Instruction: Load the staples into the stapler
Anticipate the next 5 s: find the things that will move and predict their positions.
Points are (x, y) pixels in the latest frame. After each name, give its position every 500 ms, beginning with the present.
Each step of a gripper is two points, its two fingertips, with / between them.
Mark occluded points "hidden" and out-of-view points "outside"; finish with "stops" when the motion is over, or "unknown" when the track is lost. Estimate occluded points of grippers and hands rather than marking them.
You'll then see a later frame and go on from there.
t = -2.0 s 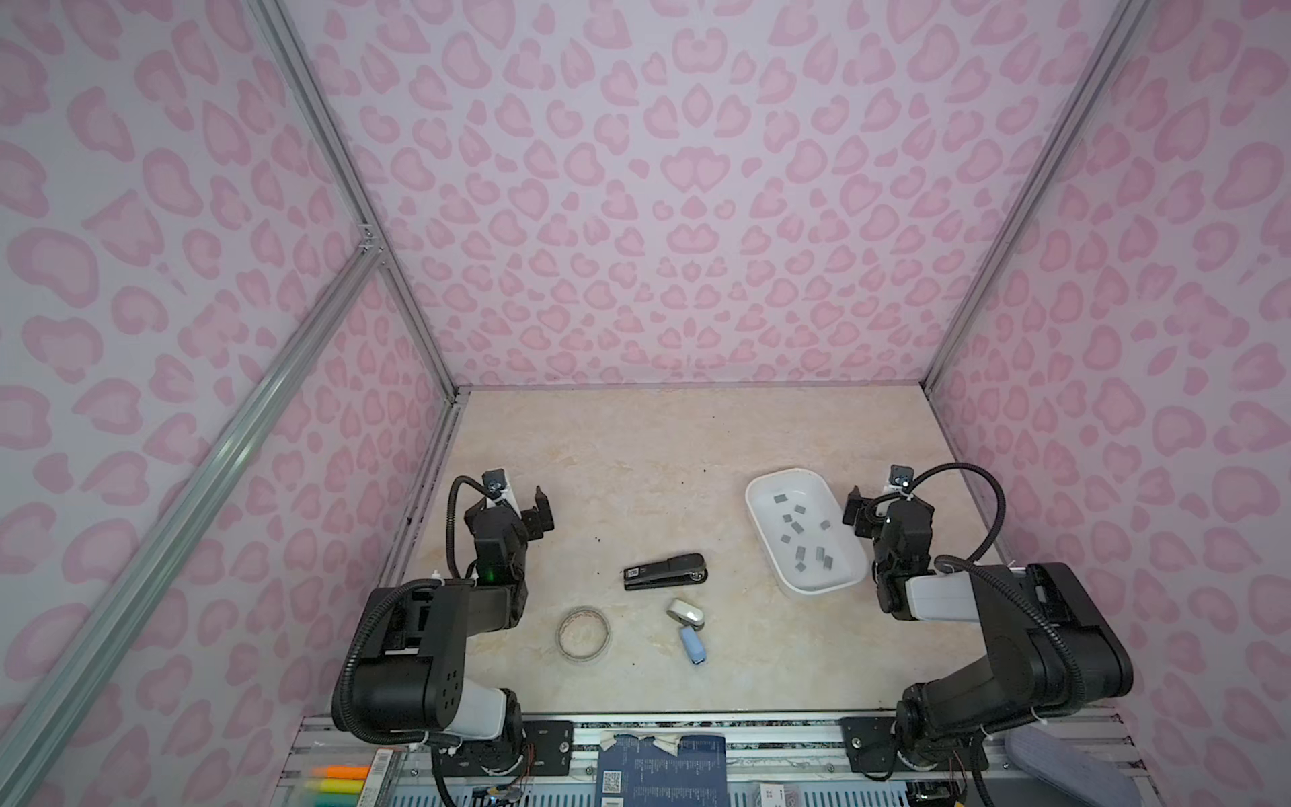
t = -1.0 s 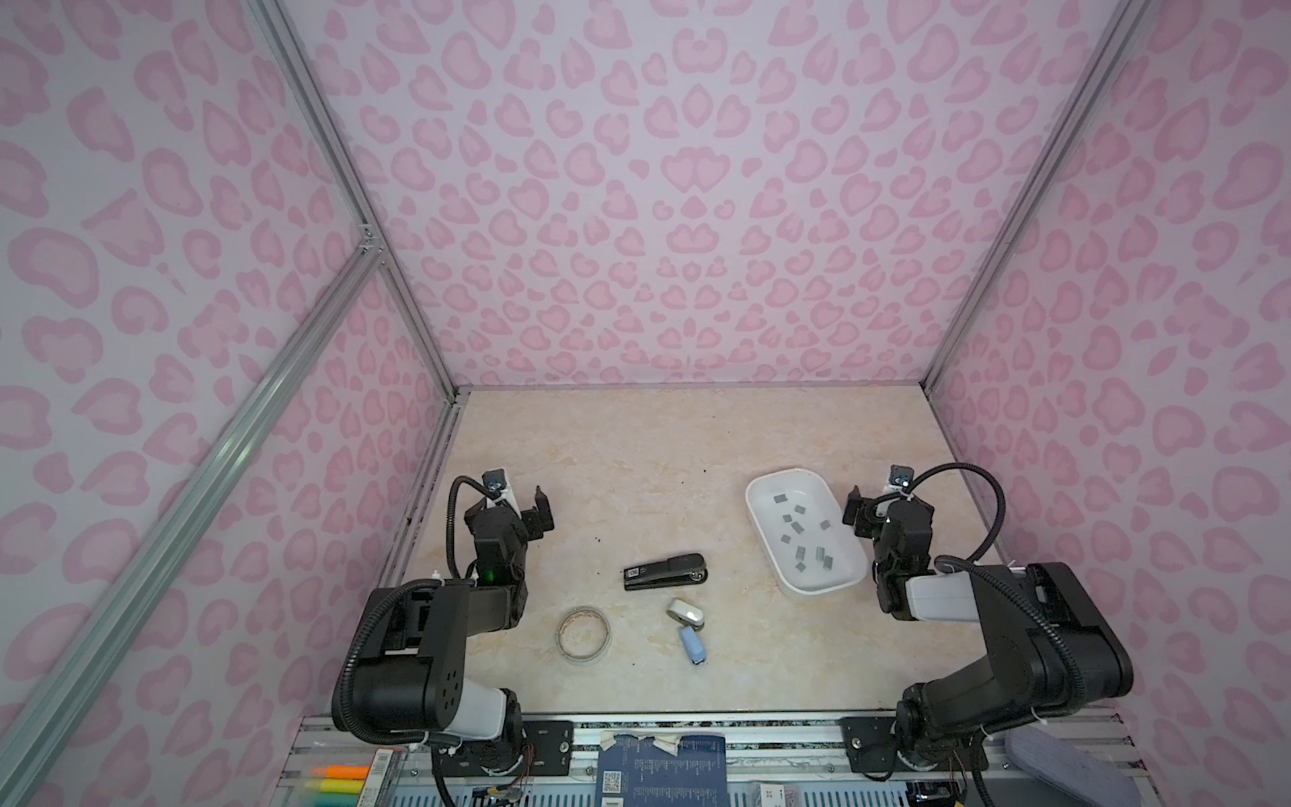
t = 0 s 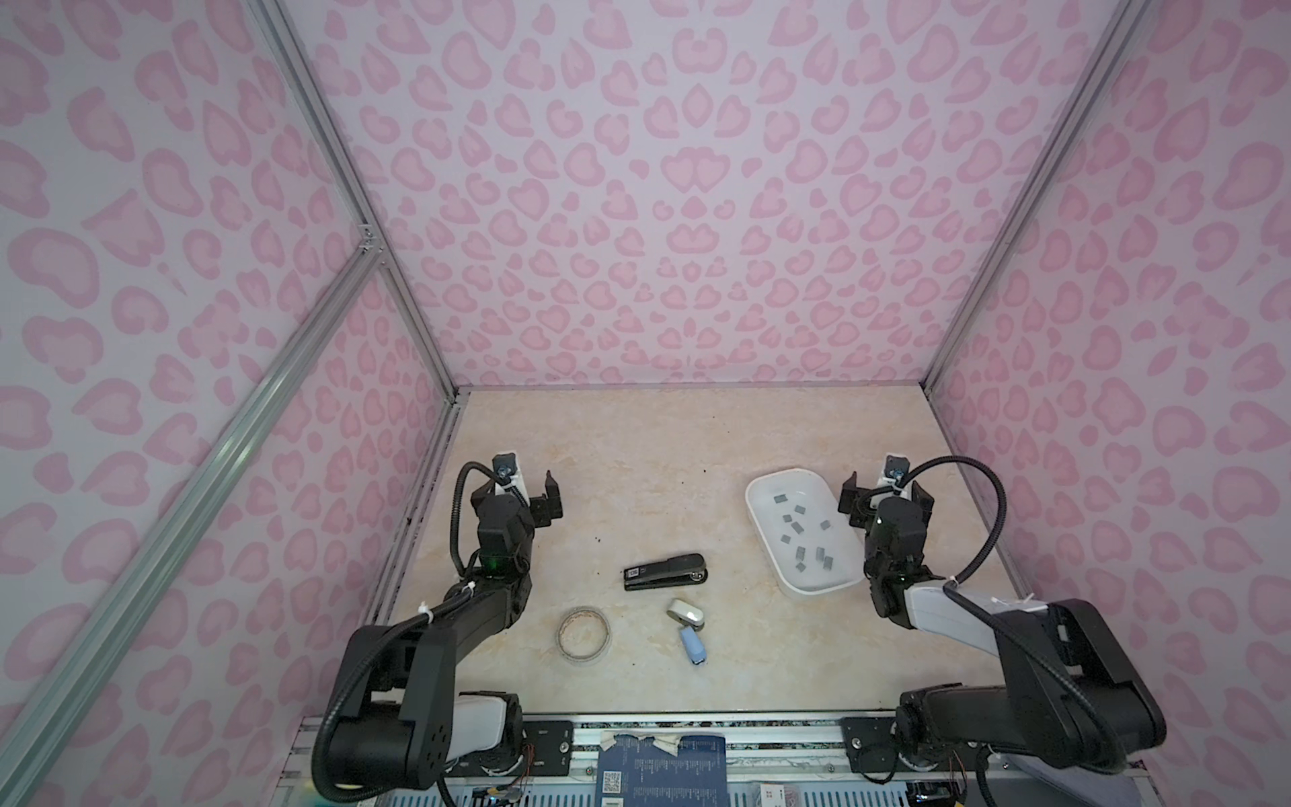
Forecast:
large black stapler: (664, 573) (664, 573) (664, 573) (664, 573) (664, 573) (665, 574) (667, 575) (669, 575) (673, 550) (671, 541) (664, 544)
robot's left gripper: (496, 480)/(548, 474) (528, 436)/(577, 438) (614, 486)/(657, 510) (649, 494)/(681, 542) (678, 544)/(683, 580) (688, 555)/(689, 585) (690, 566)/(690, 580) (691, 568)/(690, 582) (689, 533)/(690, 549) stops
robot's right gripper: (857, 475)/(913, 484) (833, 446)/(880, 448) (754, 507)/(790, 478) (751, 527)/(792, 496) (777, 521)/(821, 504) (794, 510)/(842, 502) (793, 512)/(840, 503) (793, 511)/(839, 502) (750, 512)/(764, 504) (708, 527)/(710, 526) (698, 528)/(699, 527)

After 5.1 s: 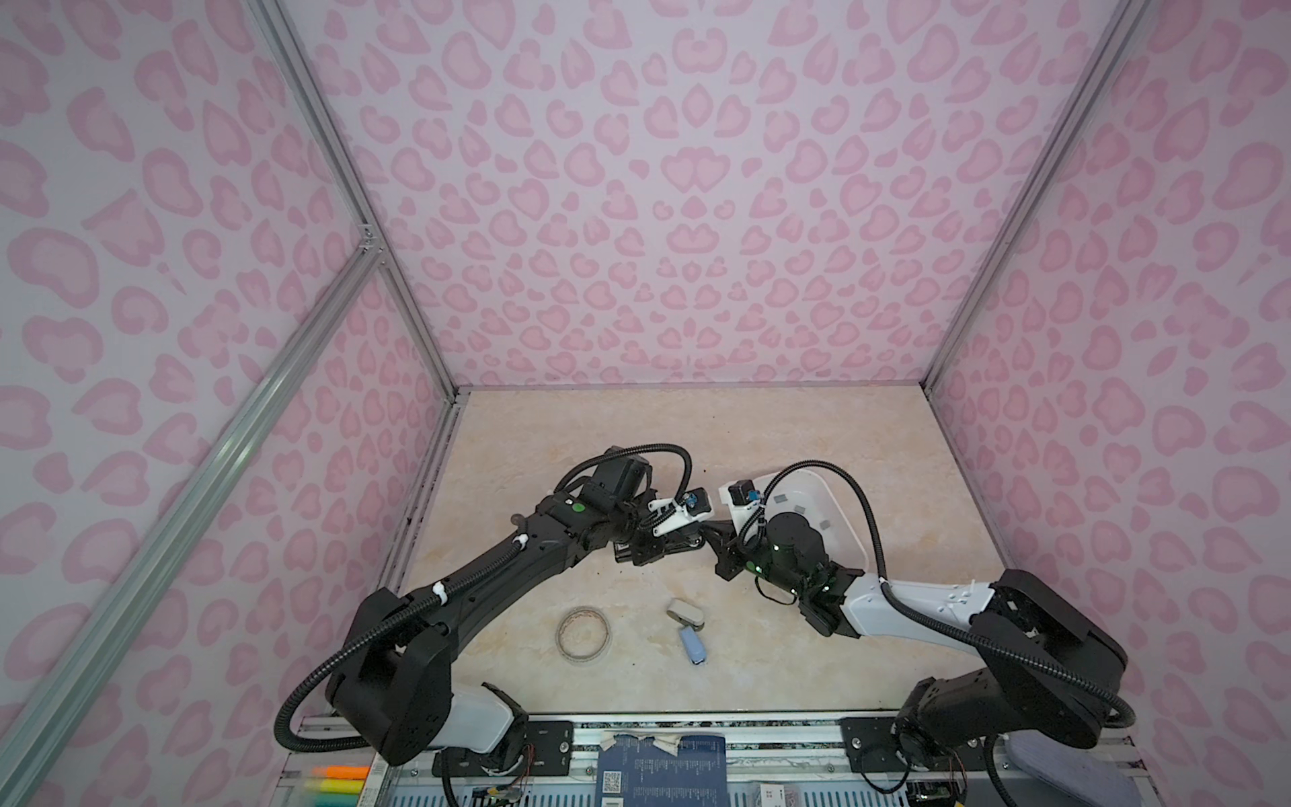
large black stapler: (662, 545) (658, 543) (662, 537) (668, 546) (674, 555) (680, 563) (684, 567) (684, 567) (687, 567) (699, 563) (704, 548)
robot's left gripper: (686, 526)/(689, 541) (682, 525)/(685, 541) (684, 514)/(687, 530) (686, 522)/(687, 539) (687, 541)/(687, 558) (692, 552)/(690, 570) (692, 552)/(690, 570) (693, 554)/(691, 572) (685, 546)/(683, 565) (658, 528)/(660, 547) (642, 485)/(653, 514)
robot's right gripper: (697, 528)/(698, 527) (686, 533)/(693, 528) (694, 544)/(708, 533) (713, 548)/(728, 527) (714, 569)/(727, 537) (691, 574)/(696, 552) (689, 573)/(691, 562) (685, 573)/(689, 557) (690, 569)/(691, 563) (709, 565)/(711, 558) (715, 566)/(718, 559)

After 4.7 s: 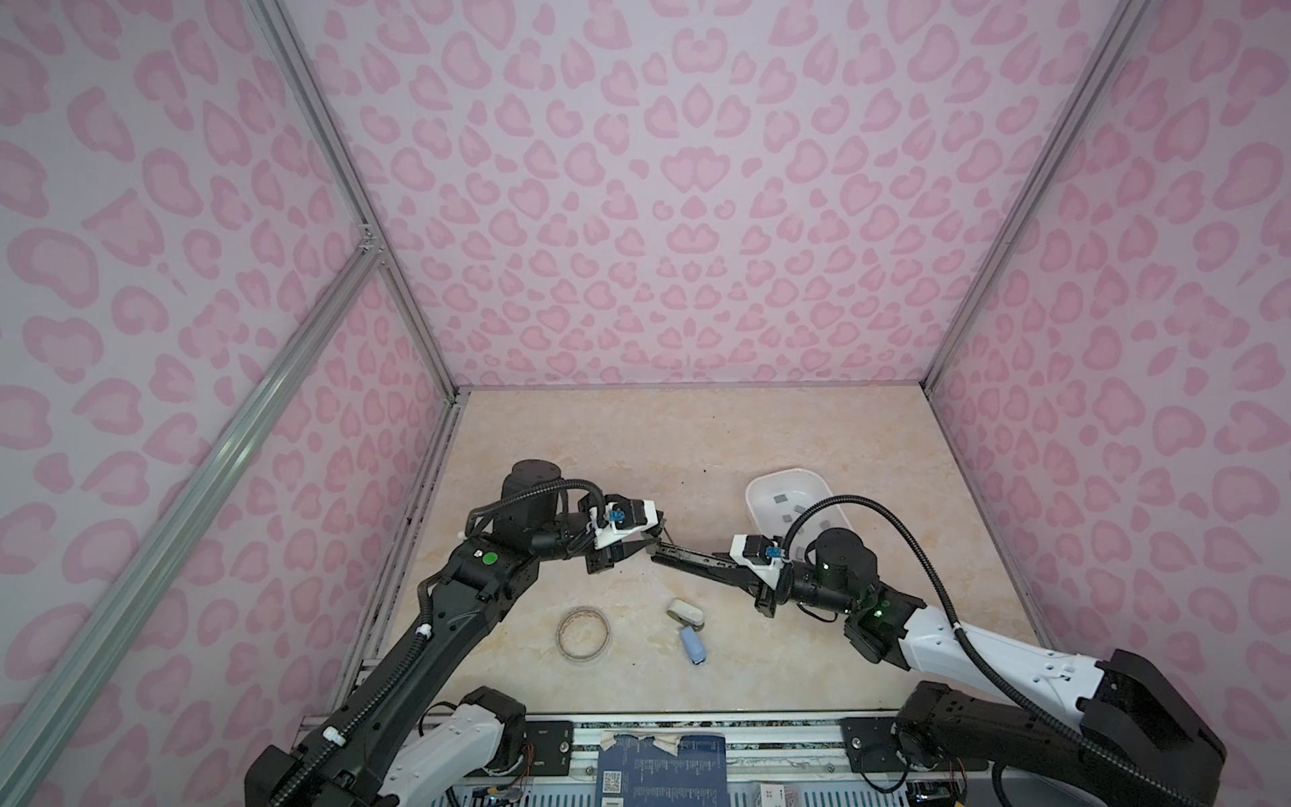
large black stapler: (700, 561) (707, 540) (708, 523) (702, 523) (708, 521) (700, 506) (695, 502) (692, 501) (683, 504) stops
robot's left gripper: (652, 509)/(658, 537) (641, 480)/(653, 509) (697, 516)/(707, 553) (702, 497)/(713, 528) (697, 490)/(706, 512) (663, 456)/(675, 475) (637, 440)/(652, 454) (585, 421)/(636, 446) (628, 419)/(667, 450) (635, 432)/(676, 451) (617, 431)/(660, 446)
robot's right gripper: (709, 568)/(711, 560) (719, 554)/(722, 548) (717, 535)/(721, 529) (713, 534)/(717, 529) (713, 531)/(717, 526) (724, 533)/(728, 528) (730, 537)/(734, 532) (734, 530)/(739, 526) (717, 538)/(722, 533) stops

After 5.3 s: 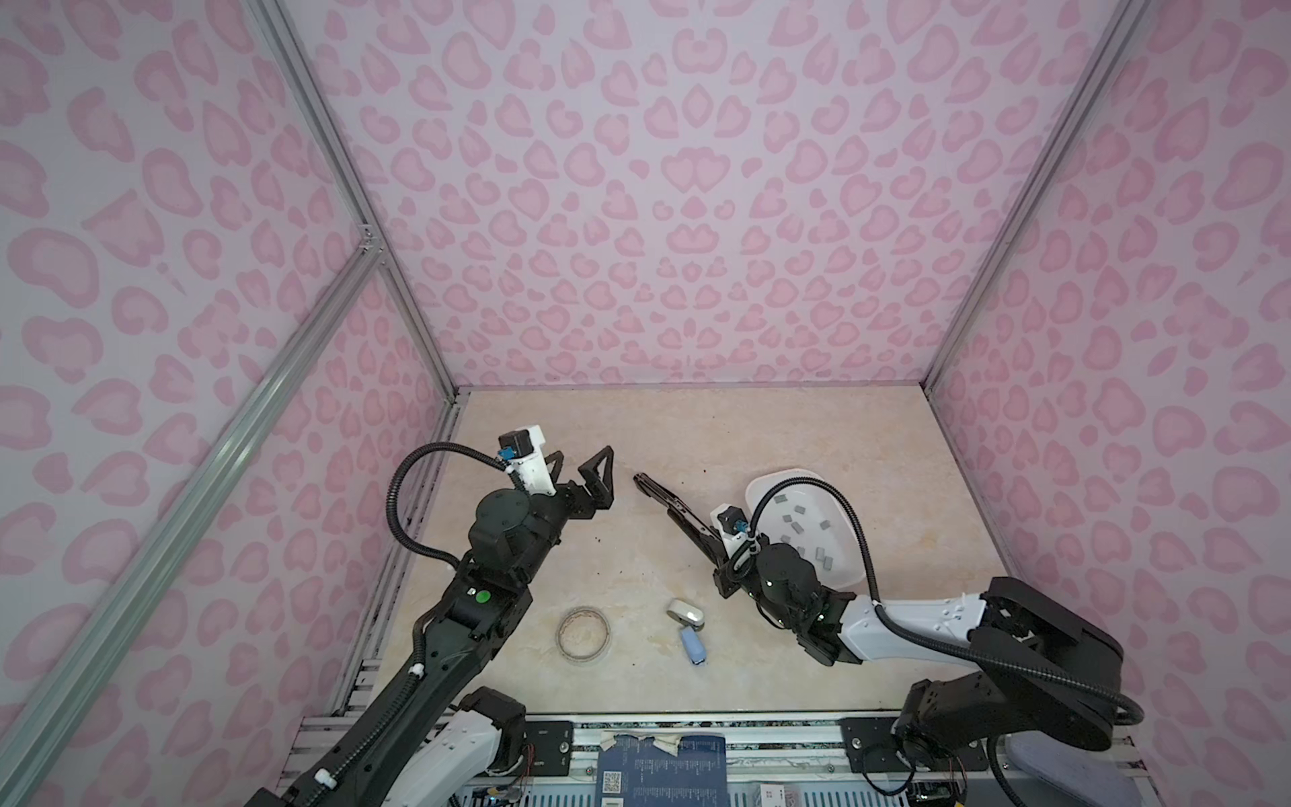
large black stapler: (684, 516) (695, 521) (705, 525) stops
robot's left gripper: (562, 453)/(610, 449) (518, 524)/(565, 499) (524, 534)/(571, 513) (500, 545)/(547, 523) (537, 550)/(583, 542) (571, 549)/(615, 549) (577, 542)/(622, 547) (588, 544)/(633, 552) (637, 553)/(675, 577) (660, 568)/(691, 599) (689, 576)/(709, 598)
robot's right gripper: (703, 534)/(708, 530) (713, 532)/(719, 530) (723, 554)/(731, 551) (722, 545)/(742, 539) (691, 550)/(715, 539) (667, 615)/(684, 598) (690, 625)/(706, 609) (696, 613)/(709, 602) (698, 617)/(713, 605) (704, 609)/(721, 599) (737, 582)/(758, 574)

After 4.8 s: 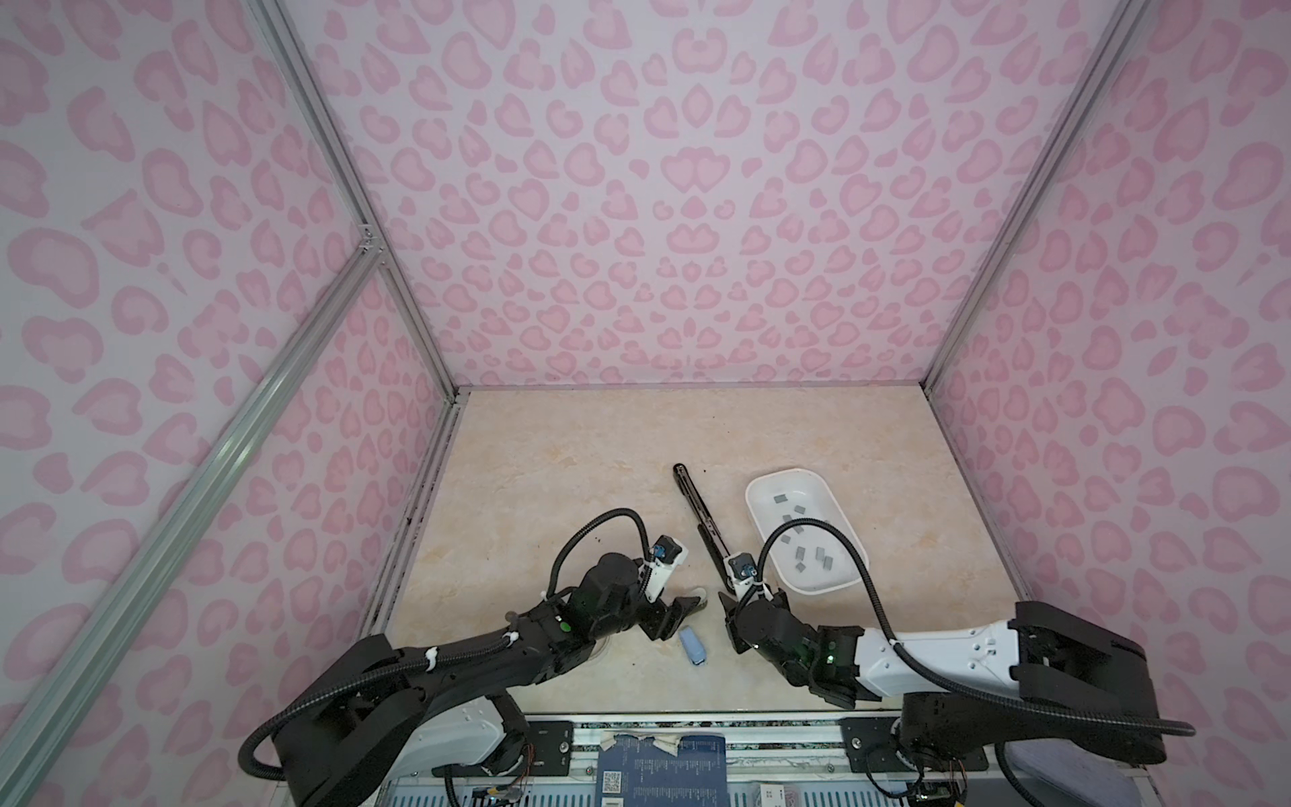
small beige stapler: (690, 599) (690, 599) (690, 599) (697, 597) (704, 595) (696, 593) (678, 593) (684, 605) (670, 611) (664, 615) (672, 633)
robot's left gripper: (672, 573)/(698, 601) (691, 581)/(709, 603) (698, 589)/(705, 599) (713, 588)/(721, 598) (715, 586)/(722, 596) (698, 580)/(706, 590) (679, 569)/(688, 578) (690, 588)/(697, 600) (676, 586)/(683, 599) (669, 589)/(676, 602) (683, 612)/(688, 627)
robot's right gripper: (720, 595)/(738, 585) (765, 581)/(785, 575) (772, 579)/(792, 573) (745, 587)/(762, 580) (715, 588)/(728, 581) (701, 594)/(714, 587) (694, 605)/(709, 592) (696, 628)/(712, 597) (665, 660)/(674, 628) (667, 649)/(682, 608) (656, 665)/(663, 626)

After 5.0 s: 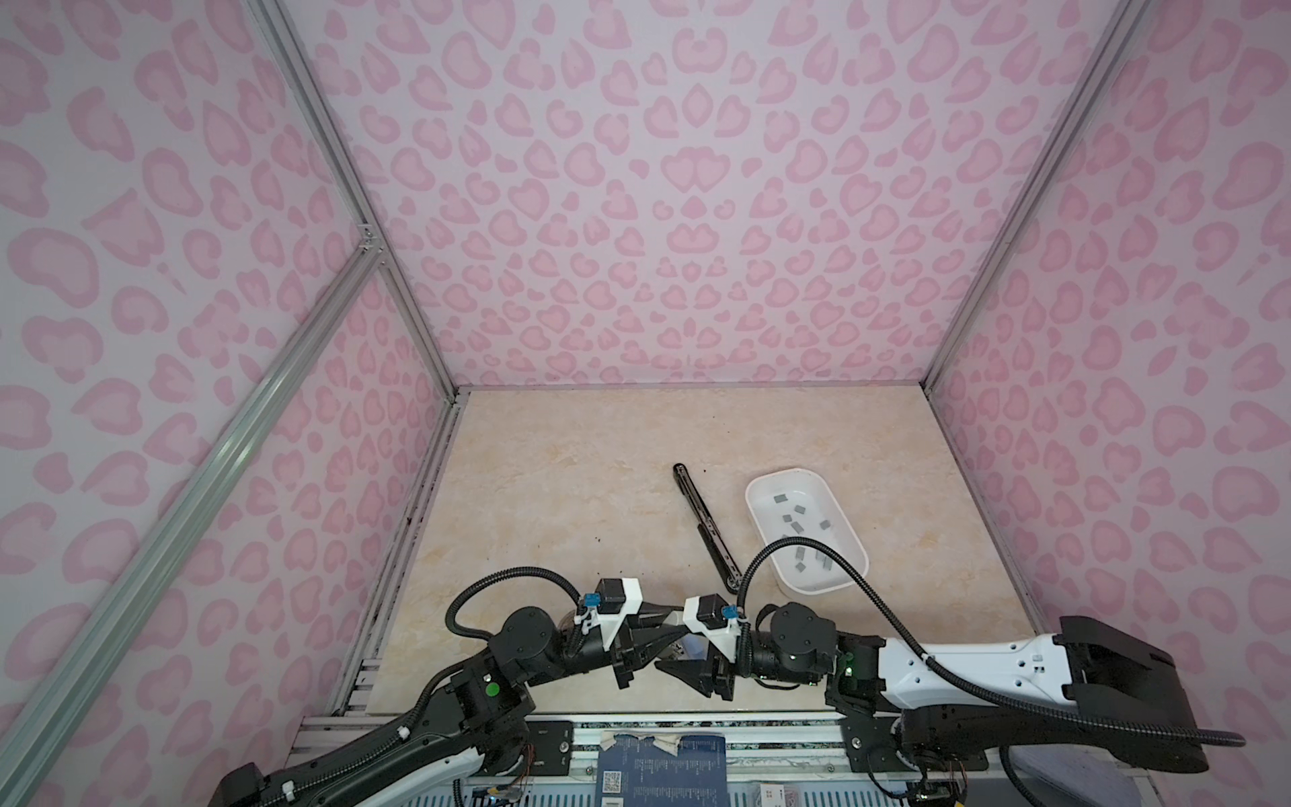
small beige stapler: (672, 633) (675, 640) (674, 643) hidden hidden hidden hidden (692, 567) stops
robot's left gripper: (683, 612)/(688, 627) (686, 625)/(689, 641) (687, 629)/(689, 645) (662, 574)/(687, 629) (583, 538)/(634, 544) (562, 539)/(617, 541) (541, 557)/(594, 557) (558, 566)/(610, 570) (605, 575)/(652, 587) (601, 572)/(650, 587) (634, 585)/(672, 615)
robot's right gripper: (656, 665)/(663, 626) (659, 679)/(661, 641) (656, 670)/(657, 648) (661, 634)/(666, 619) (688, 575)/(699, 568) (687, 573)/(698, 566) (684, 565)/(703, 555) (685, 610)/(709, 588) (689, 656)/(710, 626) (690, 652)/(710, 626) (707, 640)/(726, 618)

